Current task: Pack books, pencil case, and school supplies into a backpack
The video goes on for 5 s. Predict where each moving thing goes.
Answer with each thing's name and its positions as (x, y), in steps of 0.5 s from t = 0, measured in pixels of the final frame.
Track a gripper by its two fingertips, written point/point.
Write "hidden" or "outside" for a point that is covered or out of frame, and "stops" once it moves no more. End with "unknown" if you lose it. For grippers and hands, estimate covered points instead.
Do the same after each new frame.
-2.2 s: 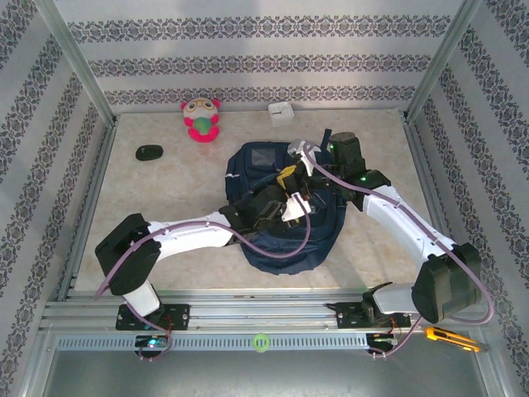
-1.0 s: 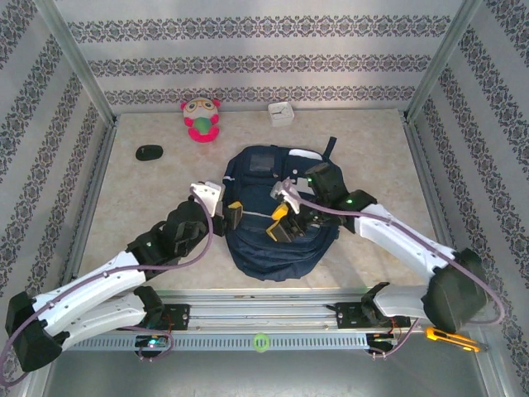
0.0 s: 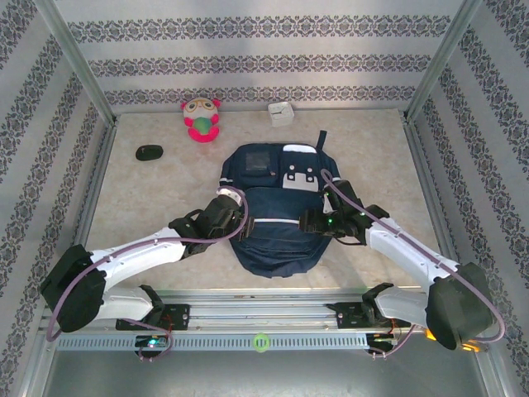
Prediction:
navy blue backpack: (279, 208) (279, 208) (279, 208) (279, 208) (279, 208) (279, 208) (279, 208) (275, 211) (273, 212) (270, 208) (267, 203)
robot's left gripper: (227, 212)/(246, 213) (213, 196)/(228, 211) (226, 209)/(232, 225) (231, 217)/(233, 224) (228, 210)/(233, 222) (232, 214)/(233, 215) (232, 221)/(233, 222) (246, 238)/(248, 241) (229, 208)/(244, 229) (230, 181)/(250, 187) (227, 193)/(245, 197)
robot's right gripper: (304, 222)/(320, 225) (314, 195)/(330, 197) (312, 207)/(326, 209) (312, 210)/(326, 213) (315, 218)/(329, 223) (309, 228)/(323, 233) (308, 223)/(319, 230) (308, 214)/(318, 222) (319, 212)/(333, 221) (308, 221)/(321, 231) (305, 204)/(317, 212)

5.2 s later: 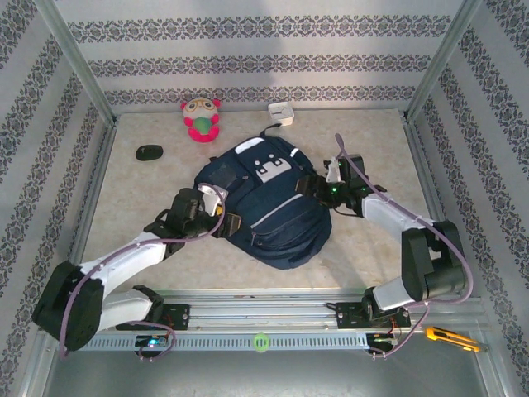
navy blue backpack: (266, 201) (265, 200) (263, 198) (259, 200) (254, 201) stops
robot's left gripper: (219, 208)/(236, 211) (230, 192)/(241, 212) (244, 203)/(246, 226) (250, 215)/(250, 217) (259, 217)/(259, 217) (265, 218)/(265, 218) (269, 218)/(269, 218) (270, 216)/(270, 216) (270, 215)/(270, 215) (266, 211)/(266, 211) (239, 215)/(248, 227)
robot's right gripper: (297, 186)/(310, 193) (309, 187)/(324, 190) (300, 221)/(315, 221) (304, 214)/(318, 220) (302, 183)/(316, 187) (286, 224)/(297, 223) (276, 230)/(289, 229) (284, 222)/(290, 222) (284, 220)/(289, 220) (299, 211)/(299, 211) (302, 212)/(302, 212)

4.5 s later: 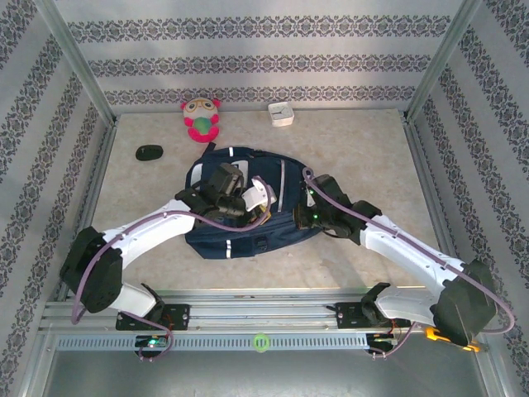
navy blue backpack: (250, 203) (252, 203) (252, 203) (251, 202) (248, 203) (256, 201) (260, 199) stops
robot's left gripper: (266, 211)/(266, 211) (239, 216)/(249, 227) (193, 230)/(208, 221) (193, 248)/(203, 235) (187, 228)/(187, 228) (187, 204)/(187, 204) (179, 186)/(195, 177) (250, 195)/(261, 212) (275, 200)/(280, 220) (274, 212)/(275, 216) (276, 213)/(276, 214)
robot's right gripper: (298, 211)/(298, 211) (302, 212)/(302, 212) (293, 222)/(293, 222) (291, 223)/(291, 223) (285, 232)/(285, 232) (278, 234)/(278, 234) (283, 231)/(283, 231) (284, 232)/(284, 232) (284, 232)/(284, 232) (287, 229)/(287, 229) (289, 228)/(292, 228)

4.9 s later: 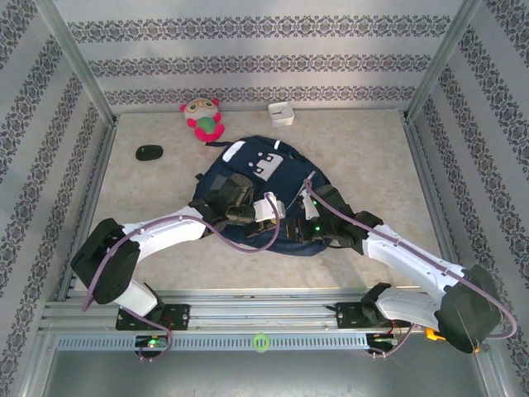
navy blue backpack: (262, 196) (262, 196) (262, 196) (261, 206) (251, 214) (250, 214) (249, 215) (245, 218) stops
robot's left gripper: (276, 213)/(276, 215) (276, 212)/(276, 213) (274, 211)/(275, 212) (260, 219)/(261, 220) (229, 221)/(235, 232) (262, 214)/(276, 231) (273, 216)/(282, 224) (250, 226)/(251, 227) (254, 217)/(264, 236) (268, 210)/(281, 226) (270, 225)/(271, 226)
robot's right gripper: (289, 229)/(292, 228) (289, 229)/(293, 228) (300, 223)/(300, 223) (310, 216)/(310, 216) (295, 231)/(295, 231) (295, 232)/(295, 232) (295, 232)/(295, 232) (298, 222)/(298, 222) (295, 225)/(295, 225) (295, 225)/(295, 225) (293, 220)/(293, 220)

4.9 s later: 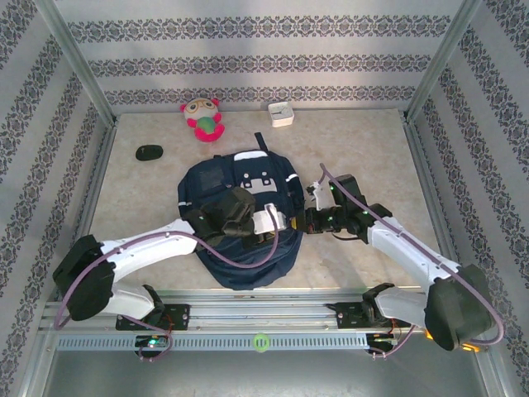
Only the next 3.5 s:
navy blue backpack: (243, 218) (243, 215) (242, 213) (242, 210) (256, 202) (269, 194) stops
robot's left gripper: (273, 224)/(273, 225) (264, 227)/(264, 229) (216, 207)/(239, 210) (206, 233)/(219, 227) (227, 211)/(244, 206) (166, 185)/(196, 175) (155, 202)/(184, 198) (149, 190)/(177, 184)
robot's right gripper: (295, 222)/(295, 222) (288, 215)/(288, 215) (295, 205)/(310, 205) (281, 222)/(288, 222) (298, 212)/(308, 213) (330, 187)/(357, 192) (333, 189)/(360, 185) (342, 179)/(369, 179)

